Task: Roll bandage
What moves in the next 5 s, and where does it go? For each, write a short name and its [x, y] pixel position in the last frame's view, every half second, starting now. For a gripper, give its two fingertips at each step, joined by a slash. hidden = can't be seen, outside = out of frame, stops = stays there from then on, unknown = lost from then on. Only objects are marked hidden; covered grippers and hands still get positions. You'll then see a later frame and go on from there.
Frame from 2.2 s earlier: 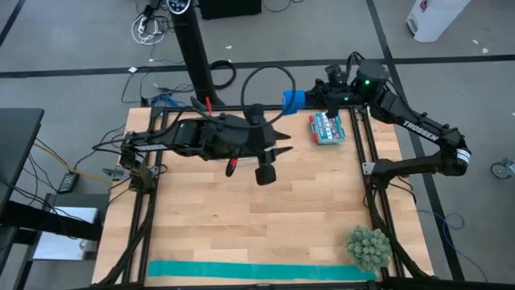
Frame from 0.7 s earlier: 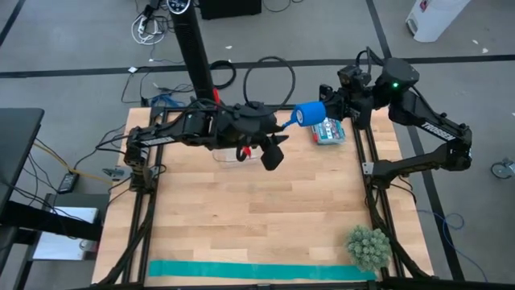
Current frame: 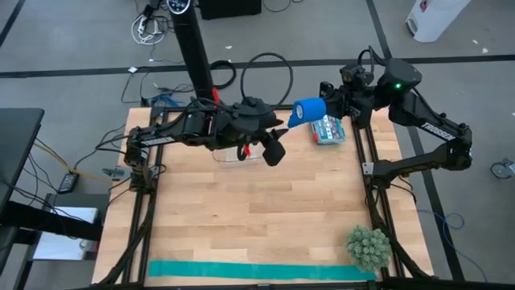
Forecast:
blue bandage roll: [308, 111] [308, 109] [307, 114] [306, 118] [301, 120] [299, 121] [299, 121] [298, 114] [294, 103] [297, 99] [298, 100]
robot's left gripper: [282, 122]/[287, 129] [285, 117]/[290, 124] [288, 115]/[288, 115] [287, 87]/[288, 87] [294, 87]/[294, 88] [297, 92]/[297, 93] [297, 122]/[297, 123] [302, 135]/[302, 135] [300, 138]/[301, 149] [287, 125]/[292, 137] [284, 122]/[292, 130]
robot's right gripper: [309, 107]/[309, 107] [309, 105]/[309, 105] [306, 109]/[306, 109] [308, 125]/[308, 125] [301, 131]/[301, 131] [293, 136]/[293, 136] [292, 122]/[292, 122] [293, 106]/[293, 106] [293, 104]/[293, 104] [294, 102]/[294, 102] [298, 96]/[298, 96]

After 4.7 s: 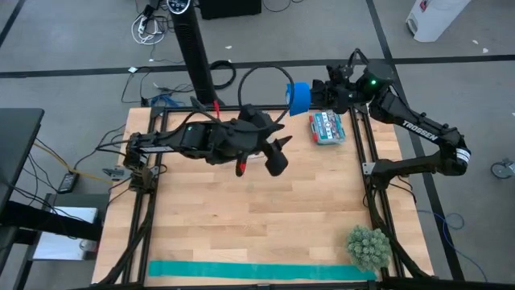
blue bandage roll: [299, 97] [298, 101] [298, 103] [299, 104] [301, 105] [303, 102] [308, 95] [313, 90] [314, 98] [313, 112] [311, 123]
robot's left gripper: [283, 126]/[290, 136] [284, 118]/[292, 125] [290, 116]/[297, 124] [298, 120]/[298, 120] [303, 130]/[303, 130] [306, 137]/[306, 137] [306, 138]/[306, 138] [305, 134]/[305, 134] [299, 119]/[299, 119] [301, 106]/[301, 106] [304, 112]/[305, 112]
robot's right gripper: [297, 95]/[297, 95] [297, 101]/[297, 101] [296, 102]/[296, 102] [295, 103]/[295, 103] [297, 97]/[297, 97] [302, 85]/[302, 85] [305, 79]/[305, 79] [314, 74]/[314, 74] [314, 90]/[314, 90] [312, 114]/[312, 114] [308, 121]/[308, 121]

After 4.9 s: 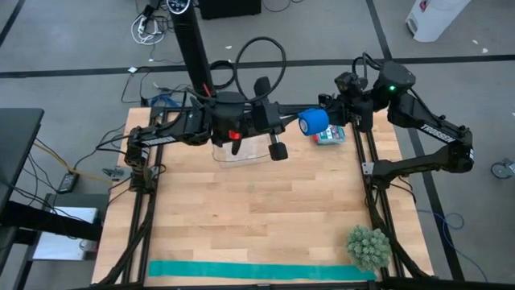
blue bandage roll: [313, 122] [304, 127] [307, 128] [301, 147] [291, 169] [291, 185] [293, 190] [295, 194] [291, 191] [288, 190] [285, 188]
robot's left gripper: [304, 112]/[304, 113] [304, 107]/[306, 115] [285, 92]/[291, 103] [287, 135]/[289, 147] [283, 160]/[286, 171] [300, 175]/[305, 185] [289, 186]/[294, 195] [301, 192]/[304, 198] [276, 193]/[280, 199] [272, 190]/[274, 197] [274, 184]/[277, 191]
robot's right gripper: [310, 119]/[310, 119] [304, 123]/[304, 123] [306, 124]/[306, 124] [300, 146]/[300, 146] [290, 169]/[290, 169] [292, 183]/[292, 183] [293, 189]/[295, 188] [298, 194]/[302, 192] [290, 191]/[293, 190] [287, 189]/[287, 190] [285, 186]/[285, 187]

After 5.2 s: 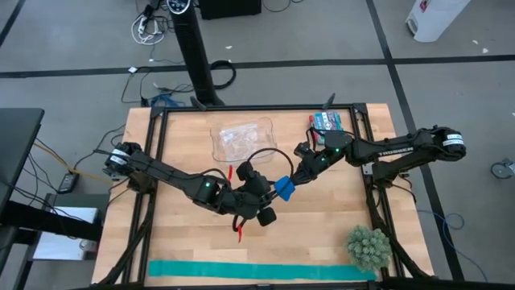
blue bandage roll: [284, 188] [285, 187] [285, 188] [284, 191] [284, 189] [287, 180] [290, 170] [296, 155] stops
robot's left gripper: [275, 182]/[279, 189] [278, 182]/[279, 183] [279, 182]/[279, 182] [275, 184]/[276, 185] [275, 190]/[275, 191] [278, 185]/[279, 185] [284, 171]/[285, 172] [292, 157]/[292, 158] stops
robot's right gripper: [285, 185]/[285, 186] [288, 188]/[287, 190] [293, 183]/[292, 186] [298, 174]/[296, 175] [297, 176]/[294, 175] [302, 192]/[299, 190] [297, 181]/[295, 175] [300, 171]/[297, 164] [302, 177]/[298, 169] [299, 169]/[296, 162] [293, 162]/[290, 154]

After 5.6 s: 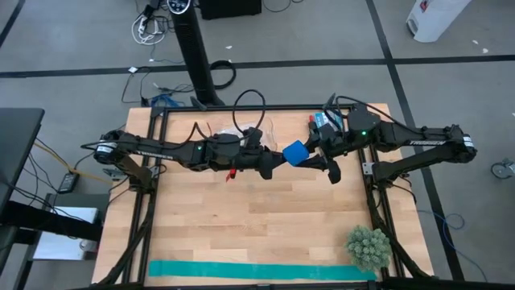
blue bandage roll: [295, 153] [296, 157] [294, 158] [283, 167] [261, 189] [244, 198] [242, 201] [241, 203] [240, 205] [233, 207] [230, 206]
robot's left gripper: [291, 160]/[292, 160] [291, 164]/[291, 164] [292, 163]/[292, 164] [280, 159]/[280, 160] [254, 192]/[255, 192] [227, 197]/[228, 197] [243, 197]/[243, 198] [234, 195]/[234, 196] [234, 196]/[234, 197] [229, 198]/[229, 201] [225, 194]/[225, 202]
robot's right gripper: [295, 163]/[292, 154] [299, 164]/[296, 156] [304, 168]/[302, 159] [313, 166]/[310, 156] [305, 168]/[303, 158] [291, 172]/[289, 163] [291, 167]/[289, 159] [294, 165]/[293, 158] [306, 159]/[305, 151] stops

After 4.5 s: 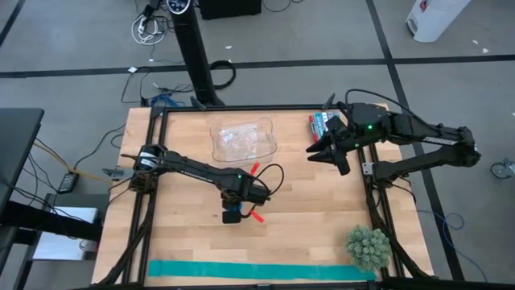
robot's left gripper: [229, 198]/[229, 201] [225, 194]/[225, 202] [243, 163]/[245, 171] [262, 128]/[266, 135] [288, 117]/[290, 125] [295, 129]/[296, 135] [271, 124]/[272, 129] [238, 128]/[241, 130] [219, 131]/[222, 133] stops
robot's right gripper: [308, 159]/[307, 152] [308, 158]/[307, 151] [305, 152]/[305, 145] [291, 153]/[291, 147] [301, 122]/[302, 113] [310, 114]/[309, 105] [286, 119]/[286, 111] [252, 128]/[254, 121] [243, 141]/[246, 135] [246, 148]/[248, 137] [249, 155]/[252, 144]

